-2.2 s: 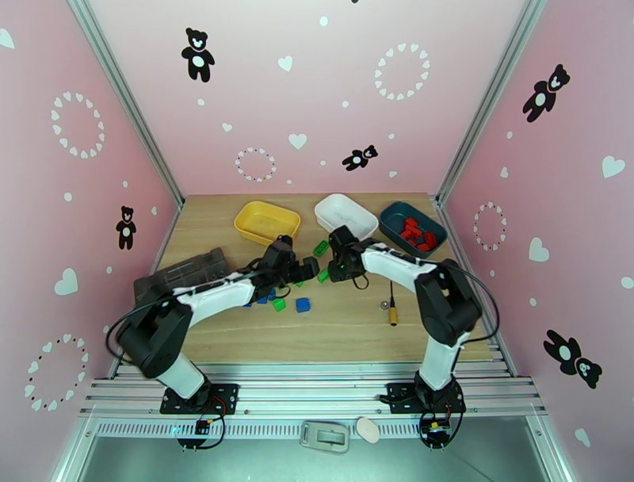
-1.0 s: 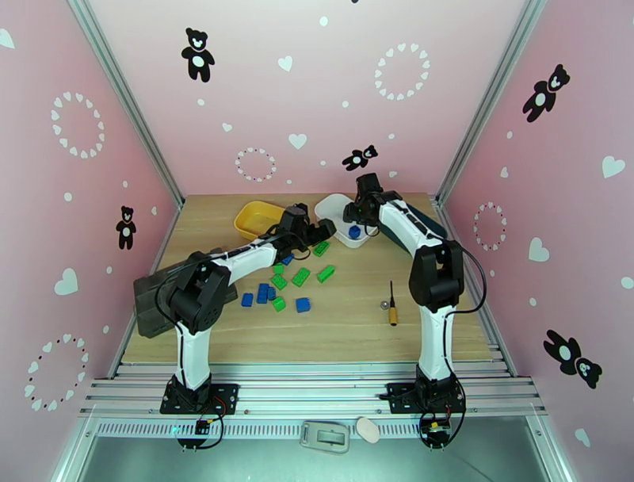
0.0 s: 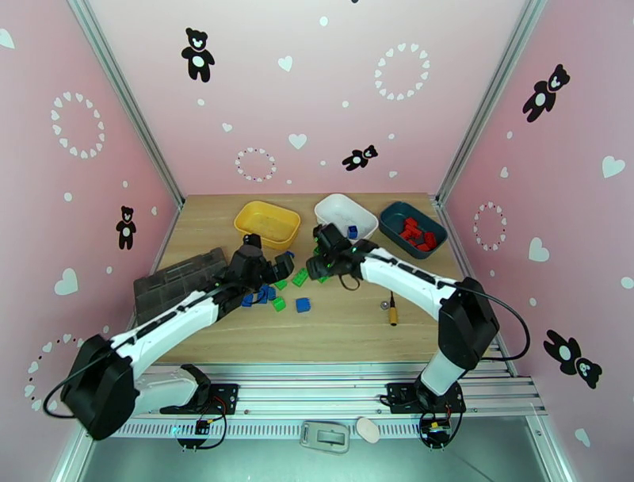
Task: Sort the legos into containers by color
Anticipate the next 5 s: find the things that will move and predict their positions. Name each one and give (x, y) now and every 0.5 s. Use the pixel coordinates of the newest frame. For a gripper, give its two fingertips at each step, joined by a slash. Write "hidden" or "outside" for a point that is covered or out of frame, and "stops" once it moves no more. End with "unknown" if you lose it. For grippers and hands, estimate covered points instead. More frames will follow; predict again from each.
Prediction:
small blue lego brick: (303, 304) hidden hidden hidden (304, 303) hidden hidden (354, 220) (349, 218) stops
left gripper: (286, 257)/(291, 270) (280, 267)/(285, 280) (273, 278)/(278, 291) (270, 285)/(275, 298) (287, 272)/(291, 284) (322, 238)/(325, 250) (331, 217)/(334, 229) (313, 234)/(315, 246) (290, 261)/(292, 274) (279, 279)/(281, 292) (278, 286)/(278, 298)
right gripper: (309, 263)/(312, 277) (303, 277)/(306, 291) (296, 290)/(301, 304) (293, 301)/(298, 314) (308, 292)/(311, 302) (339, 247)/(339, 257) (352, 210)/(351, 222) (340, 214)/(341, 227) (319, 241)/(322, 256) (310, 269)/(314, 284) (311, 280)/(315, 295)

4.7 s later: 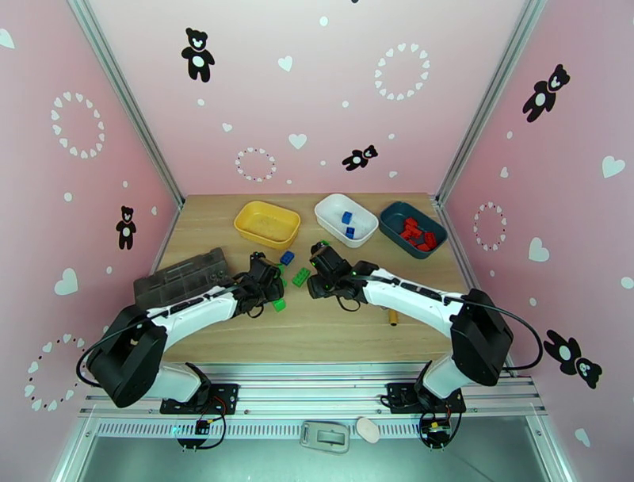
left gripper: (278, 284)/(279, 297) (277, 288)/(277, 300) (277, 289)/(277, 299) (277, 289)/(277, 299) (278, 290)/(278, 299) (280, 285)/(280, 295) (293, 265)/(293, 276) (333, 227)/(333, 238) (333, 221)/(333, 233) (321, 224)/(322, 237) (306, 234)/(306, 248)
right gripper: (310, 281)/(314, 296) (312, 280)/(316, 295) (313, 280)/(317, 295) (314, 281)/(318, 295) (316, 282)/(320, 297) (321, 279)/(324, 295) (335, 271)/(337, 287) (361, 266)/(361, 281) (360, 268)/(359, 283) (351, 271)/(352, 287) (338, 275)/(340, 291)

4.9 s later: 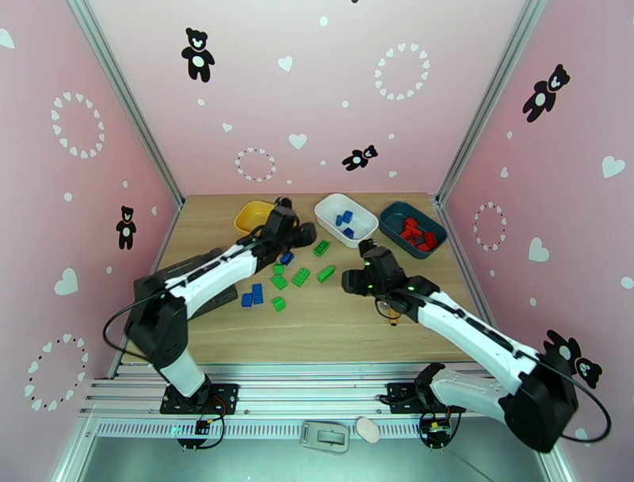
long blue lego brick: (258, 294) (258, 294) hidden hidden hidden hidden (337, 225) (351, 215) (360, 228) stops
left gripper: (312, 226)/(313, 240) (280, 264)/(281, 278) (266, 282)/(266, 295) (265, 287)/(265, 297) (275, 278)/(275, 287) (304, 249)/(305, 259) (333, 220)/(334, 231) (355, 198)/(357, 210) (351, 210)/(352, 223) (303, 245)/(304, 260) (287, 266)/(287, 280)
right gripper: (345, 274)/(346, 290) (314, 282)/(317, 297) (301, 285)/(305, 300) (302, 285)/(306, 300) (311, 278)/(314, 293) (335, 262)/(335, 277) (358, 245)/(356, 261) (367, 253)/(364, 269) (366, 254)/(363, 270) (337, 269)/(338, 285) (321, 275)/(323, 291)

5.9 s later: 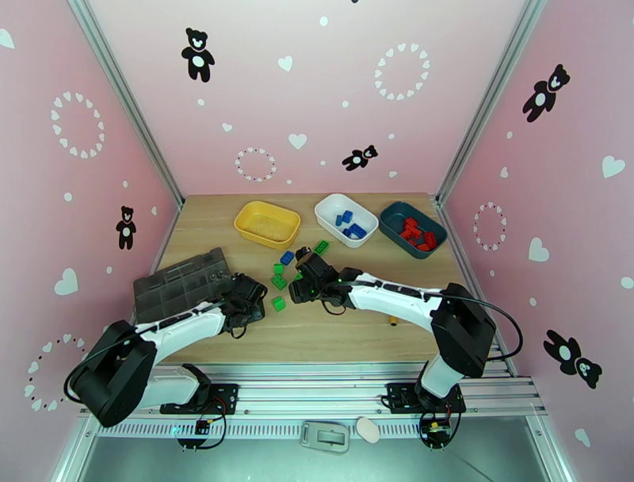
left gripper: (258, 303)/(258, 316) (256, 304)/(256, 314) (289, 270)/(289, 281) (322, 236)/(322, 247) (345, 222)/(345, 234) (354, 219)/(354, 232) (324, 241)/(323, 255) (299, 258)/(298, 273) (298, 257)/(297, 271) (296, 256)/(294, 269) (295, 257)/(293, 267)
right gripper: (291, 287)/(295, 301) (295, 286)/(299, 301) (323, 266)/(324, 282) (350, 247)/(349, 263) (362, 247)/(360, 263) (365, 253)/(363, 269) (349, 258)/(349, 273) (337, 262)/(338, 276) stops

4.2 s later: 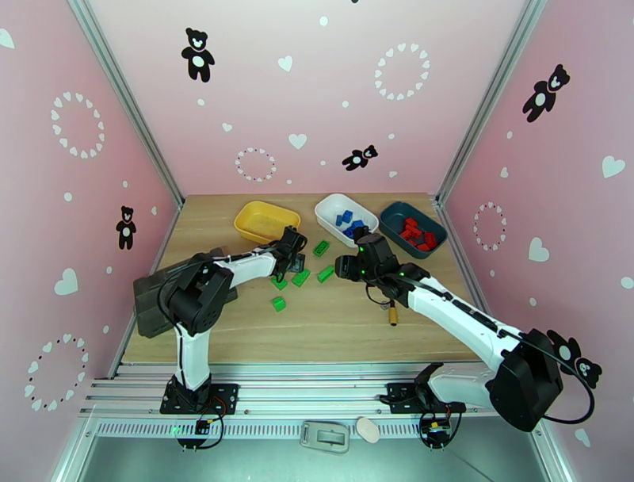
left gripper: (298, 256)/(296, 270) (295, 257)/(293, 268) (299, 258)/(297, 268) (315, 245)/(313, 255) (343, 217)/(342, 229) (348, 215)/(348, 229) (326, 236)/(326, 250) (320, 255)/(318, 268) (328, 266)/(324, 278) (323, 259)/(318, 270) (307, 240)/(304, 251)
right gripper: (339, 260)/(339, 275) (339, 260)/(339, 275) (341, 259)/(341, 274) (351, 256)/(350, 272) (364, 255)/(362, 271) (364, 259)/(362, 275) (355, 262)/(354, 277) (350, 269)/(349, 284) (350, 279)/(350, 294) (343, 277)/(343, 292) (332, 267)/(332, 282)

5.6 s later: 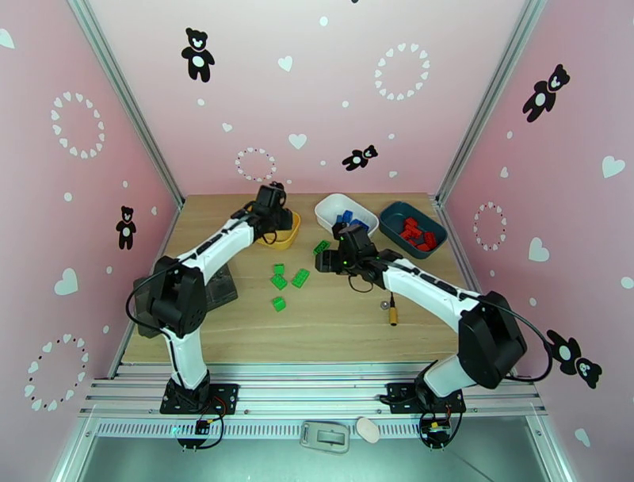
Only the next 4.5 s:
left gripper: (288, 216)/(288, 227) (286, 221)/(287, 233) (285, 225)/(286, 239) (281, 253)/(282, 267) (277, 286)/(278, 301) (289, 307)/(288, 322) (294, 300)/(293, 312) (292, 286)/(291, 296) (279, 254)/(279, 264) (272, 227)/(273, 237)
right gripper: (318, 255)/(319, 270) (315, 259)/(316, 274) (312, 264)/(313, 279) (308, 274)/(310, 289) (303, 285)/(307, 301) (324, 289)/(327, 304) (328, 287)/(331, 303) (323, 287)/(326, 303) (302, 281)/(305, 296) (286, 271)/(288, 286)

